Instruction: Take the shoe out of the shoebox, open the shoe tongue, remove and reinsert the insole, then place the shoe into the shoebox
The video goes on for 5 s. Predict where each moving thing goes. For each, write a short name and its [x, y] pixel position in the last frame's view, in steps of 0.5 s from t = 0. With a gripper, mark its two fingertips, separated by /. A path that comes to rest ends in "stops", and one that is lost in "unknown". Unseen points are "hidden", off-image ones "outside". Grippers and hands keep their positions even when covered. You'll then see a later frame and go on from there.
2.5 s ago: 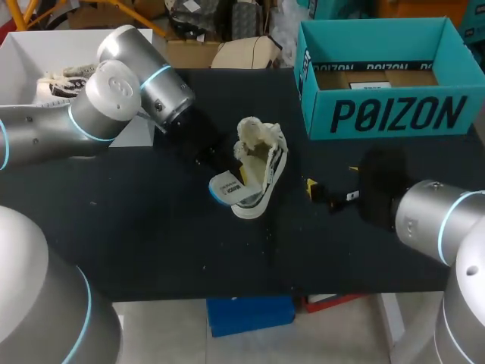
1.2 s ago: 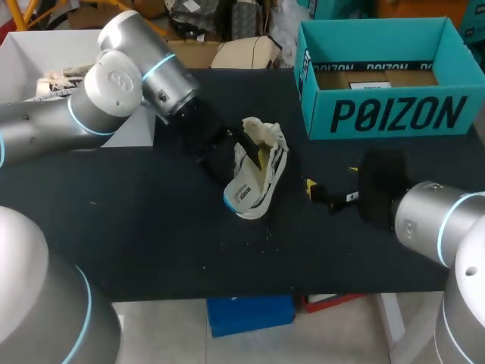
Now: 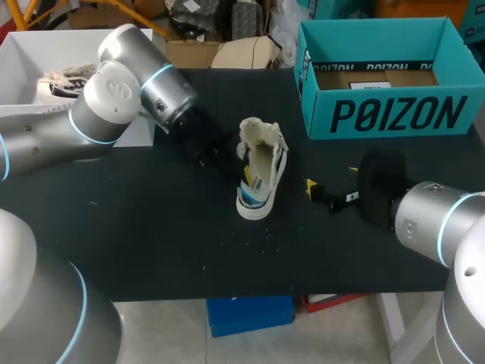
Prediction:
robot's left gripper: [251, 184]/[249, 186] [254, 178]/[252, 179] [255, 178]/[253, 179] [263, 169]/[251, 178] [257, 173]/[234, 189] [243, 187]/[239, 189] [242, 191]/[242, 191] [244, 194]/[244, 195] [246, 195]/[246, 195] [250, 190]/[250, 190] [253, 193]/[253, 193]

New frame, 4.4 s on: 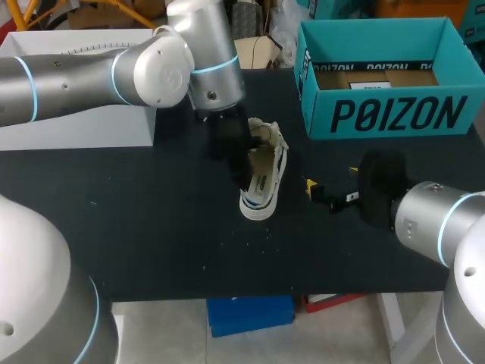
robot's left gripper: [249, 191]/[249, 191] [254, 192]/[254, 192] [252, 199]/[252, 199] [264, 187]/[264, 187] [238, 142]/[238, 142] [224, 104]/[224, 104] [236, 104]/[236, 104] [248, 114]/[248, 114] [265, 134]/[265, 134] [265, 159]/[265, 159] [265, 152]/[265, 152]

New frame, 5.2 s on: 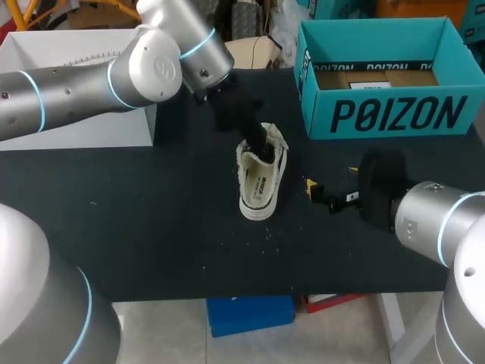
black and white canvas sneaker: [262, 170] [262, 170] [262, 170] [262, 170] [262, 170] [262, 170] [262, 170] [257, 153] [251, 131] [245, 109] [225, 88]
white insole with blue underside: [261, 175] [261, 175] [261, 175] [261, 175] [261, 175] [261, 175] [261, 175] [256, 158] [251, 136] [246, 114] [227, 93]
robot's left gripper: [268, 150]/[268, 150] [275, 169]/[275, 169] [268, 147]/[268, 147] [243, 141]/[233, 143] [249, 145]/[220, 146] [250, 161]/[224, 161] [251, 166]/[229, 166] [249, 170]/[238, 170] [248, 165]/[247, 165] [231, 106]/[229, 107] [199, 74]/[198, 74]

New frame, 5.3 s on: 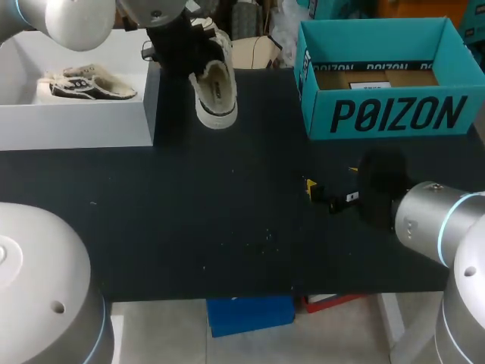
black and white canvas sneaker: [213, 75] [212, 77] [212, 77] [212, 77] [212, 77] [215, 81] [219, 88] [224, 102] [234, 145] [241, 171] [245, 180]
white insole with blue underside: [216, 80] [215, 83] [215, 83] [215, 83] [215, 83] [217, 87] [221, 94] [226, 108] [235, 151] [243, 176] [246, 185]
robot's left gripper: [197, 75]/[195, 76] [197, 77]/[195, 78] [196, 77]/[195, 78] [196, 77]/[195, 78] [196, 77]/[195, 78] [196, 77]/[195, 78] [196, 77]/[195, 78] [210, 104]/[208, 104] [222, 147]/[221, 147] [229, 175]/[228, 175] [245, 163]/[228, 169]

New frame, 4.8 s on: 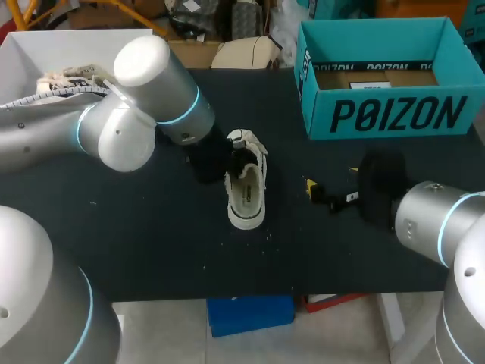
robot's left gripper: [238, 176]/[231, 178] [241, 153]/[210, 169] [218, 132]/[189, 159] [202, 137]/[183, 168] [176, 148]/[163, 181] [169, 149]/[156, 184] stops
robot's right gripper: [310, 184]/[345, 174] [310, 184]/[345, 174] [310, 184]/[345, 174] [310, 184]/[345, 174] [310, 184]/[345, 174] [284, 189]/[317, 167] [267, 186]/[297, 160] [255, 161]/[290, 147] [240, 156]/[265, 150] [248, 161]/[271, 156] [255, 163]/[280, 158]

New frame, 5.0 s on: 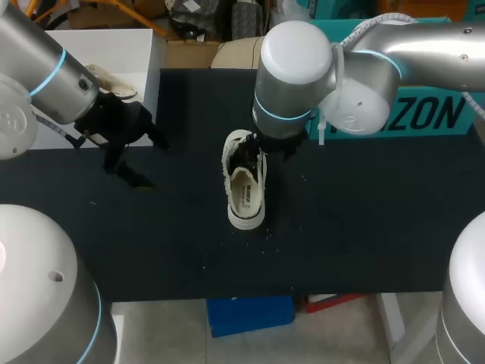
black and white canvas sneaker: [245, 180] [245, 180] [244, 179] [247, 169] [270, 140] [302, 118] [325, 101] [376, 58] [401, 41] [394, 57] [388, 71]
white insole with blue underside: [245, 186] [245, 186] [244, 185] [250, 175] [277, 147] [313, 123] [337, 104] [387, 57] [412, 40] [404, 57] [397, 73]
robot's right gripper: [255, 163]/[280, 158] [256, 168]/[278, 163] [255, 177]/[269, 174] [256, 159]/[257, 159] [274, 122]/[275, 122] [305, 102]/[306, 101] [319, 93]/[320, 92] [375, 38]/[375, 38] [400, 26]/[400, 25] [395, 42]/[395, 42] [386, 61]/[386, 60]

